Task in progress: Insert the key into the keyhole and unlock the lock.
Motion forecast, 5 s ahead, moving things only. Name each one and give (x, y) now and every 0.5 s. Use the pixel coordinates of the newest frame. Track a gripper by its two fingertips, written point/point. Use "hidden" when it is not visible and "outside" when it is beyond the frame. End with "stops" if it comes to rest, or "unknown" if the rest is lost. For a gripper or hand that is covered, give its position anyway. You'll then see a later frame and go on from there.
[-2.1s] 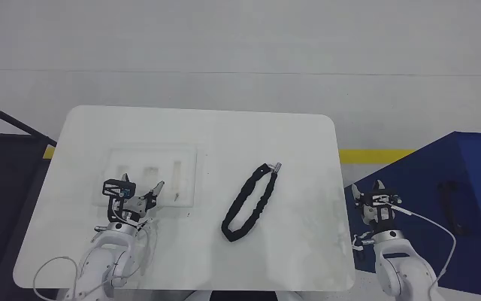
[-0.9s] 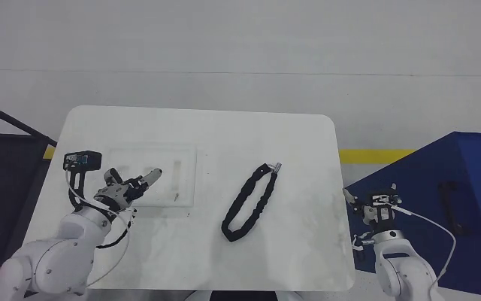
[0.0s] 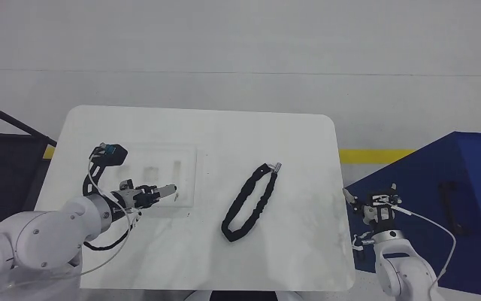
small silver key: (177, 197) (177, 197) hidden hidden hidden hidden hidden hidden (150, 167) (143, 169) (143, 169)
white foam tray: (148, 175) (148, 175) (148, 175) (148, 175) (148, 175) (148, 175) (143, 172) (138, 169) (134, 168) stops
robot's left gripper: (132, 189)/(176, 187) (151, 184)/(196, 192) (153, 185)/(195, 195) (158, 191)/(186, 198) (167, 194)/(185, 200) (169, 194)/(186, 200) (176, 194)/(176, 194) (155, 179)/(155, 179) (156, 164)/(157, 164) (141, 169)/(141, 169) (141, 169)/(141, 169)

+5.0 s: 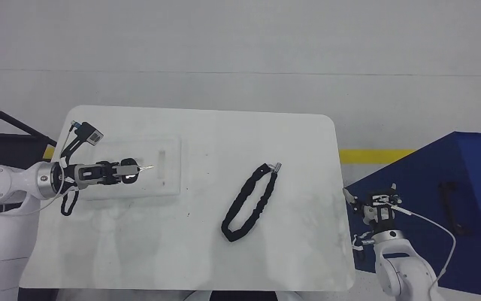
black fabric-sleeved chain: (249, 202) (249, 202) (249, 202) (249, 202) (249, 202) (249, 202) (249, 202) (249, 202) (248, 203) (245, 205) (236, 210)
silver padlock: (276, 168) (276, 168) (276, 168) (276, 168) (276, 168) (276, 168) (276, 168) hidden (275, 168) (269, 170) (245, 176)
robot's right gripper: (341, 191)/(389, 185) (324, 190)/(369, 183) (278, 179)/(321, 170) (258, 186)/(301, 187) (252, 185)/(292, 189) (254, 180)/(294, 185) (264, 181)/(284, 183) (261, 184)/(282, 185) (261, 182)/(282, 183) (268, 186)/(269, 186) (252, 189)/(253, 189)

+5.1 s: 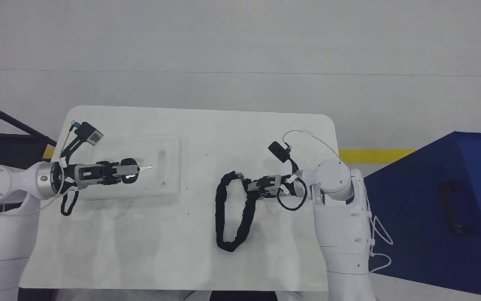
black fabric-sleeved chain: (234, 211) (232, 204) (231, 197) (229, 202) (229, 203) (229, 203) (229, 203) (229, 203) (229, 203) (228, 196) (226, 189)
silver padlock: (240, 177) (234, 171) (229, 164) (228, 168) (230, 166) (231, 166) hidden hidden hidden hidden (224, 154)
robot's right gripper: (247, 189)/(248, 189) (247, 186)/(248, 186) (242, 162)/(243, 162) (236, 176)/(237, 176) (220, 183)/(249, 172) (219, 179)/(258, 166) (216, 190)/(256, 176) (221, 187)/(251, 173) (227, 184)/(242, 177) (228, 175)/(229, 174) (226, 162)/(227, 161)

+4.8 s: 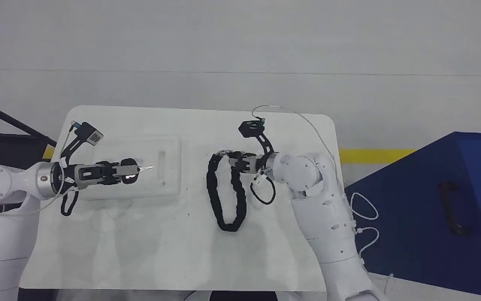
small silver key: (143, 169) (143, 169) (143, 169) (143, 169) (143, 169) (146, 171) (146, 174) (147, 178) (150, 183) (150, 189) (150, 194)
black fabric-sleeved chain: (226, 191) (226, 185) (208, 178) (204, 189) (202, 195) (204, 195) (206, 194) (197, 204) (196, 206) (194, 210) (192, 213)
silver padlock: (225, 154) (223, 154) (207, 157) (197, 161) (187, 164) (185, 166) (189, 168) (181, 180) (179, 182) (176, 186) (174, 190)
robot's left gripper: (141, 169)/(141, 169) (141, 169)/(141, 169) (141, 169)/(141, 169) (141, 169)/(141, 169) (141, 169)/(141, 169) (140, 169)/(140, 168) (144, 174)/(144, 174) (144, 178)/(144, 178) (149, 184)/(149, 184) (147, 192)/(147, 192) (149, 195)/(149, 195)
robot's right gripper: (230, 161)/(230, 161) (228, 161)/(229, 161) (214, 167)/(214, 167) (194, 173)/(193, 173) (194, 173)/(193, 173) (195, 177)/(194, 177) (199, 172)/(198, 173) (188, 184)/(188, 184) (185, 189)/(185, 189) (183, 195)/(183, 195) (181, 196)/(181, 197)

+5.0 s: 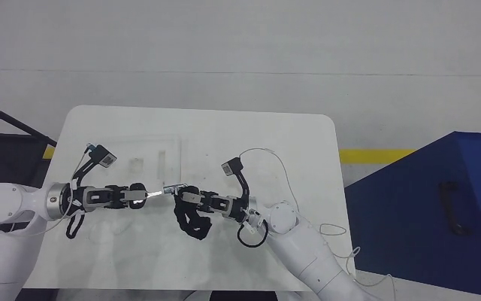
small silver key: (150, 194) (152, 194) (154, 195) (157, 197) (158, 192) (160, 185) (161, 184) (160, 188) (162, 191) (165, 193) (165, 193)
black fabric-sleeved chain: (192, 213) (192, 214) (192, 215) (192, 216) (195, 211) (198, 205) (199, 205) (198, 209) (198, 212) stops
silver padlock: (174, 190) (173, 191) (173, 193) (173, 195) (177, 188) (182, 181) (183, 181) (181, 185) stops
robot's left gripper: (149, 195)/(149, 195) (150, 194)/(150, 194) (152, 195)/(152, 195) (156, 198)/(156, 198) (153, 191)/(148, 187) (152, 193)/(143, 190) (156, 189)/(153, 189) (156, 189)/(155, 189) (159, 192)/(159, 192) (163, 193)/(163, 193) (163, 193)/(163, 193)
robot's right gripper: (181, 196)/(181, 197) (180, 197)/(180, 197) (180, 200)/(180, 200) (179, 203)/(179, 203) (185, 195)/(184, 195) (189, 189)/(189, 189) (189, 189)/(188, 189) (187, 192)/(187, 192) (186, 196)/(186, 196) stops

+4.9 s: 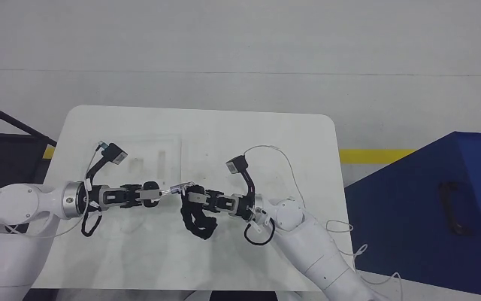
small silver key: (165, 193) (167, 194) (169, 196) (170, 196) (169, 195) (170, 197) (172, 201) (176, 203) (177, 201) (173, 203) (169, 205)
silver padlock: (180, 188) (182, 189) (183, 190) (184, 190) (185, 190) (185, 191) (185, 194) (188, 194) (189, 194) (187, 195) (184, 196)
robot's left gripper: (163, 193)/(163, 193) (165, 196)/(165, 196) (168, 199)/(168, 199) (168, 198)/(168, 199) (166, 196)/(166, 197) (169, 195)/(169, 196) (173, 201)/(173, 201) (178, 207)/(178, 207) (183, 207)/(183, 208) (180, 210)/(180, 210) (166, 202)/(170, 206)

